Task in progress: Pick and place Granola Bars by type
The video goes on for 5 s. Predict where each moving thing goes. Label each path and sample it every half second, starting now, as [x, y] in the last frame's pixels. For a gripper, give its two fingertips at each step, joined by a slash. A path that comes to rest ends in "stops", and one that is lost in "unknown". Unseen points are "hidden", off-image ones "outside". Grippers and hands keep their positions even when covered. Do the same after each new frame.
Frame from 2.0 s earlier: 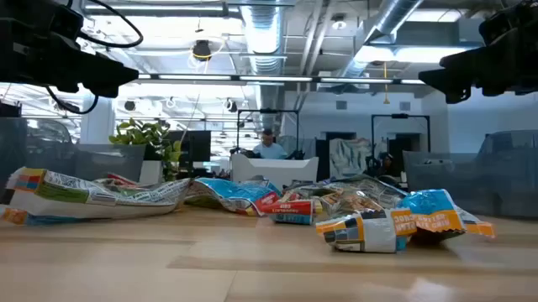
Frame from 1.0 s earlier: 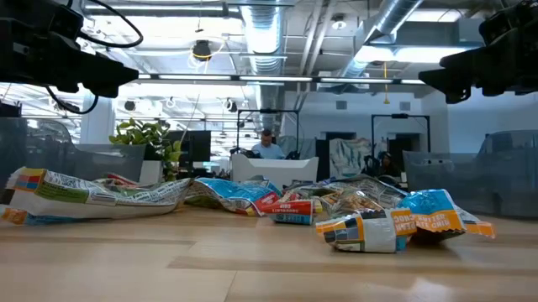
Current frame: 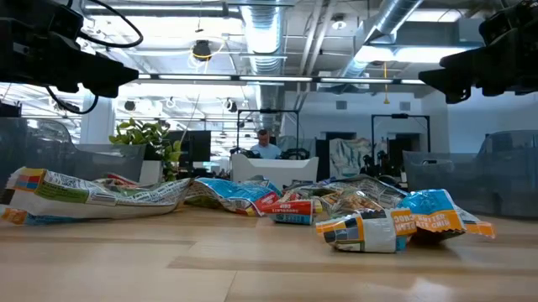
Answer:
robot's left gripper: [137, 75]/[123, 69] [137, 74]/[123, 65] [139, 83]/[133, 61] [146, 92]/[147, 73] [146, 90]/[147, 70] [137, 7]/outside outside outside [154, 10]/outside [156, 20]/outside [157, 25]/outside
robot's right gripper: [438, 66]/[418, 79] [438, 66]/[418, 79] [438, 66]/[418, 79] [438, 39]/[419, 66] [420, 41]/[412, 73] [424, 23]/[414, 55] outside/[381, 2] [349, 7]/[351, 45] [374, 109]/[387, 124] [370, 161]/[387, 167] [370, 179]/[390, 182]

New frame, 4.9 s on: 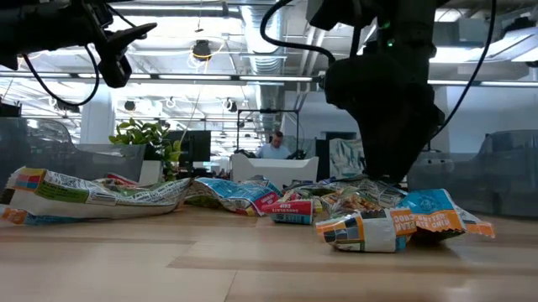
purple granola bar: [363, 191] [365, 192] [366, 193] [348, 174] [318, 142] [293, 122] [281, 121] hidden hidden hidden hidden
robot's left gripper: [157, 23]/outside [159, 35]/[152, 10] [159, 37]/[152, 13] [160, 43]/[154, 19] [160, 44]/[154, 19] [160, 50]/[155, 26] [161, 54]/[157, 30] [162, 57]/[159, 34] [162, 59]/[160, 37] [160, 59]/[155, 33] [183, 78]/[173, 60]
robot's right gripper: [374, 180]/[394, 182] [369, 194]/[389, 195] [371, 192]/[384, 194] [374, 192]/[377, 193] [341, 164]/[341, 164] [279, 108]/[279, 108] [280, 117]/[280, 117] [268, 126]/[268, 127] [263, 128]/[273, 131] [271, 62]/[276, 69] [316, 8]/[320, 17]

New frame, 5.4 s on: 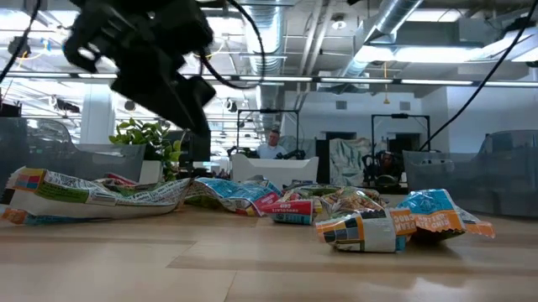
blue and red granola bar: [233, 196] [232, 196] [224, 192] [207, 136] [146, 106] [76, 103] hidden hidden hidden hidden hidden
green and orange granola bar: [331, 195] [331, 195] [331, 195] [331, 195] [331, 195] [331, 195] [331, 195] [331, 195] [332, 195] [333, 190] [333, 151]
white and green granola bar: [95, 196] [84, 196] stops
robot's left gripper: [211, 135]/[194, 129] [217, 191]/[198, 196] [197, 203]/[192, 204] [219, 134]/[216, 134] [111, 77]/[107, 77] [42, 119]/[37, 118] [70, 112]/[63, 106] [121, 68]/[116, 54] [124, 65]/[119, 53] [127, 65]/[123, 53] [130, 65]/[128, 54]
robot's right gripper: outside/[349, 4] outside outside outside outside outside [346, 15]/[348, 29] [327, 145]/[325, 149] [323, 190]/[323, 189] [334, 201]/[334, 200] [322, 155]/[322, 156]

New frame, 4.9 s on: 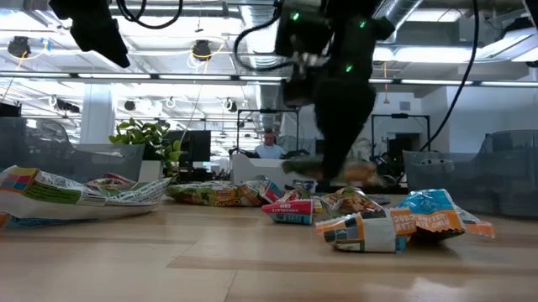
green and orange granola bar: [330, 169] [366, 99] [434, 92] [464, 122] hidden hidden hidden hidden hidden hidden hidden
robot's left gripper: [129, 65]/[126, 54] [131, 64]/[129, 53] [139, 63]/[138, 54] [144, 58]/[145, 49] [145, 58]/[146, 48] [167, 51]/[171, 42] [201, 129]/[206, 126] [202, 179]/[207, 178] [211, 186]/[215, 188] [206, 192]/[210, 195] [211, 191]/[211, 192]
robot's right gripper: [328, 174]/[328, 174] [358, 91]/[358, 92] [437, 102]/[437, 103] [461, 133]/[461, 134] [473, 139]/[477, 141] [418, 99]/[424, 110] [400, 83]/[404, 94] [396, 80]/[401, 91] [393, 88]/[398, 98] [386, 92]/[391, 102] [386, 91]/[391, 101]

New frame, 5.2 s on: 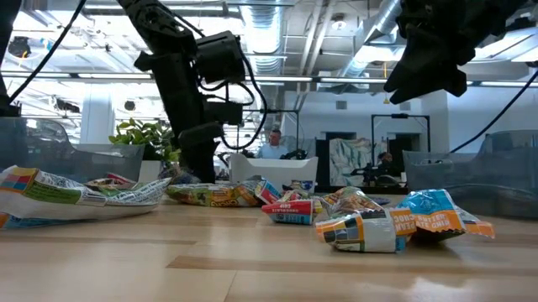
purple and white granola bar: [198, 183] [246, 128] [255, 132] [256, 137] hidden hidden hidden hidden hidden hidden hidden
blue and orange granola bar: [440, 216] [440, 216] [440, 216] [440, 216] [440, 216] [440, 216] [440, 216] [440, 216] [440, 216] [436, 218] [418, 213]
robot's left gripper: [212, 188]/[213, 188] [262, 131]/[262, 131] [266, 132]/[267, 132] [265, 131]/[265, 132] [256, 125]/[261, 128] [223, 92]/[218, 82] [159, 62]/[151, 49] [128, 55]/[124, 41] [129, 50]/[124, 36] [134, 50]/[130, 37] [136, 51]/[133, 39]
robot's right gripper: [385, 91]/[391, 101] [386, 92]/[391, 101] [382, 91]/[388, 100] [382, 91]/[387, 100] [377, 85]/[382, 95] [381, 52]/[378, 68] [372, 51]/[362, 71] [411, 114]/[384, 128] [440, 173]/[402, 179] [430, 208]/[398, 205] [416, 208]/[401, 207]

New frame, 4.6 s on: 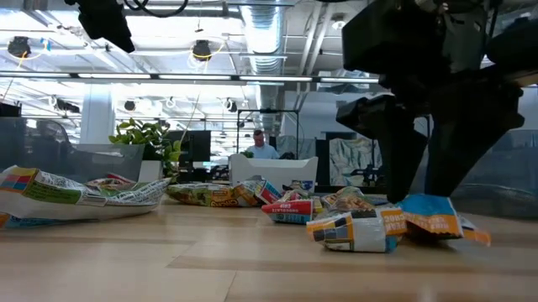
blue and orange granola bar: [435, 219] [414, 212] [399, 177] [424, 108] [469, 83] [475, 97] [472, 127] [468, 158] [467, 164] stops
robot's left gripper: [134, 50]/[130, 38] [137, 51]/[134, 39] [138, 51]/[134, 40] [143, 50]/[141, 42] [150, 49]/[151, 43] [151, 48]/[152, 43] [151, 48]/[153, 43] [170, 44]/[168, 38] [148, 116]/[129, 109] [167, 116]/[141, 103] [165, 158]/[143, 145]
robot's right gripper: [430, 208]/[398, 205] [416, 208]/[407, 207] [408, 195]/[408, 195] [403, 87]/[403, 87] [481, 77]/[481, 77] [472, 94]/[472, 94] [448, 108]/[455, 109] [331, 44]/[335, 58] [328, 63]/[330, 74] [336, 74]/[337, 85] [356, 80]/[355, 90]

